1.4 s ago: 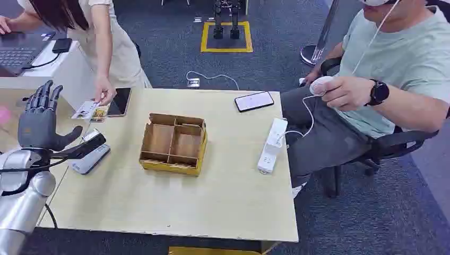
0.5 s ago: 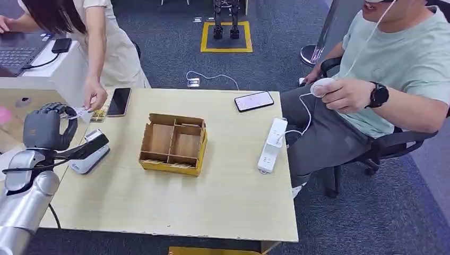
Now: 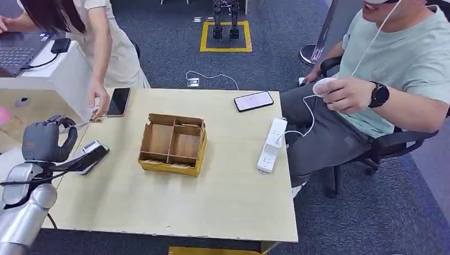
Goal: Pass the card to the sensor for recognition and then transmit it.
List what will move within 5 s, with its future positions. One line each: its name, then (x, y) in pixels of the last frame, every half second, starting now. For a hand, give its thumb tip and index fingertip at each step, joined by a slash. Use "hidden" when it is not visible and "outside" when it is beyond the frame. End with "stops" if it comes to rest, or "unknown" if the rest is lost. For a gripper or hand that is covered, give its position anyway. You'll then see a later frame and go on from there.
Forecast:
white card: (76, 125) (75, 123) (74, 120) (72, 118) (74, 129) (77, 140) (75, 148) (71, 153) (67, 158) (76, 162) (88, 162)
white VR controller: (328, 89) (324, 98) (320, 106) (316, 115) (317, 126) (319, 137) (320, 142) (321, 144) (322, 146) (320, 140) (318, 139)
left robot hand: (73, 129)/(72, 123) (72, 126)/(71, 120) (71, 123)/(71, 118) (70, 120)/(70, 115) (73, 129)/(73, 123) (76, 138)/(76, 131) (74, 146)/(74, 138) (71, 152)/(71, 145) (67, 159)/(67, 151) (78, 166)/(77, 159) (90, 168)/(89, 162)
woman's right-side hand: (92, 107)/(94, 118) (95, 95)/(98, 103) (99, 83)/(101, 89) (102, 71)/(105, 74) stops
operator's right-side hand with watch: (327, 82)/(318, 91) (323, 90)/(314, 100) (319, 99)/(310, 109) (314, 108)/(306, 118) (316, 119)/(308, 129) (317, 130)/(311, 141) (319, 135)/(312, 147) (320, 137)/(313, 149) (321, 138)/(315, 151) (319, 133)/(311, 145) (317, 130)/(308, 143)

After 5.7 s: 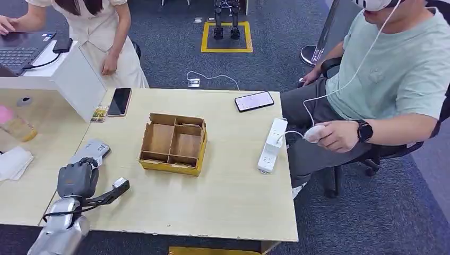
white card: (94, 161) (87, 150) (70, 112) (85, 112) (103, 111) (110, 113) (112, 114) (112, 112) (114, 108) (118, 102) (118, 100)
white VR controller: (319, 135) (321, 97) (307, 91) (304, 88) (300, 85) (293, 81) (287, 81) (289, 81) (297, 82) stops
left robot hand: (96, 168)/(95, 161) (88, 152)/(87, 146) (67, 115)/(66, 110) (85, 116)/(83, 110) (104, 118)/(102, 111) (109, 118)/(108, 110) (111, 117)/(109, 110) (109, 116)/(108, 109) (113, 111)/(111, 104) (119, 104)/(116, 96) (118, 102)/(116, 94)
woman's right-side hand: (101, 71)/(104, 74) (101, 70)/(104, 73) (105, 49)/(105, 54) (103, 69)/(107, 76) (102, 91)/(108, 101) (100, 100)/(109, 110) (113, 106)/(119, 113) (114, 106)/(118, 110) (118, 102)/(120, 107) (126, 97)/(125, 104) (126, 95)/(124, 102)
operator's right-side hand with watch: (318, 126)/(310, 138) (320, 89)/(310, 98) (305, 82)/(296, 92) (302, 79)/(293, 88) (299, 76)/(289, 83) (293, 72)/(283, 79) (287, 72)/(276, 79) (289, 72)/(278, 80) (296, 73)/(284, 82) stops

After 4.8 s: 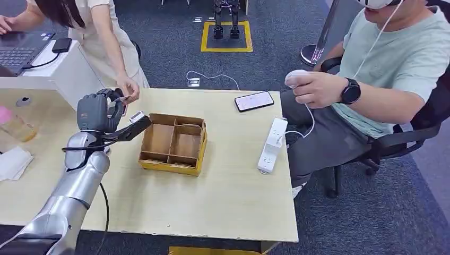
white VR controller: (300, 82) (299, 83) (298, 83) (297, 84) (298, 85) (307, 82) (322, 77) (336, 74) (351, 70) (345, 68) (337, 68)
left robot hand: (120, 103)/(117, 95) (117, 101)/(114, 93) (114, 99)/(112, 92) (114, 99)/(112, 89) (120, 107)/(109, 77) (127, 115)/(112, 73) (108, 122)/(102, 77) (72, 130)/(77, 81) (35, 137)/(51, 85) (44, 157)/(66, 108) (74, 174)/(98, 132)
woman's right-side hand: (127, 96)/(125, 103) (124, 94)/(123, 101) (122, 93)/(120, 100) (122, 93)/(120, 100) (125, 96)/(125, 101) (127, 95)/(131, 99) (121, 89)/(125, 93) (110, 81)/(114, 85) (100, 74)/(103, 78) stops
operator's right-side hand with watch: (300, 73)/(288, 82) (298, 74)/(286, 83) (296, 75)/(284, 84) (296, 76)/(284, 85) (297, 77)/(286, 86) (306, 74)/(294, 83) (320, 70)/(308, 79) (334, 66)/(322, 76) (347, 63)/(337, 73) (343, 61)/(333, 70) (335, 60)/(326, 69)

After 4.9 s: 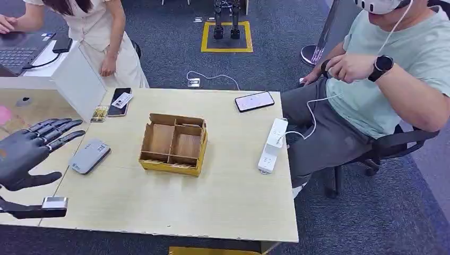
left robot hand: (60, 175)/(85, 132) (128, 169)/(148, 133) (167, 169)/(188, 136) (171, 170)/(192, 138) (168, 173)/(190, 141) (165, 175)/(187, 143) (163, 177)/(185, 145) (155, 182)/(179, 150) (144, 188)/(169, 157) (146, 189)/(171, 158) (152, 189)/(175, 159)
operator's right-side hand with watch: (335, 60)/(326, 69) (334, 58)/(324, 67) (332, 58)/(322, 67) (331, 60)/(321, 69) (331, 61)/(321, 71) (332, 62)/(322, 72) (334, 64)/(324, 73) (336, 65)/(326, 74) (336, 66)/(326, 76) (336, 67)/(325, 78) (335, 69)/(324, 80)

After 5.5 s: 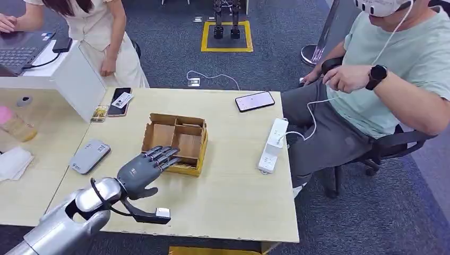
left robot hand: (157, 189)/(180, 159) (159, 190)/(180, 159) (161, 189)/(181, 158) (157, 190)/(176, 159) (154, 191)/(172, 158) (153, 192)/(170, 159) (153, 192)/(169, 159) (153, 193)/(171, 160) (147, 196)/(166, 162) (142, 200)/(161, 165) (143, 200)/(160, 165)
operator's right-side hand with watch: (334, 70)/(323, 82) (334, 71)/(323, 83) (335, 72)/(324, 83) (335, 70)/(325, 82) (336, 70)/(326, 82) (336, 70)/(326, 82) (336, 70)/(326, 82) (337, 71)/(327, 83) stops

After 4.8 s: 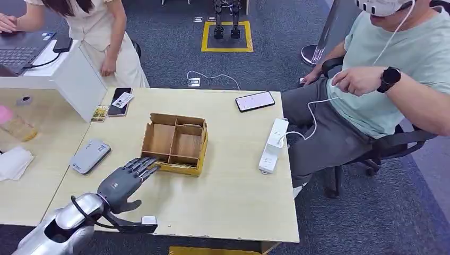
left robot hand: (141, 202)/(159, 168) (146, 198)/(162, 162) (160, 190)/(172, 153) (166, 188)/(178, 151) (167, 185)/(179, 148) (166, 183)/(176, 146) (165, 185)/(176, 148) (158, 190)/(170, 153) (153, 196)/(166, 159) (156, 197)/(169, 159) (158, 197)/(172, 159)
operator's right-side hand with watch: (342, 73)/(333, 84) (338, 72)/(328, 83) (336, 72)/(326, 83) (335, 73)/(324, 84) (335, 72)/(325, 83) (337, 71)/(326, 83) (339, 72)/(329, 83) (341, 72)/(332, 83) (343, 71)/(333, 82) (343, 68)/(334, 78) (343, 65)/(334, 74)

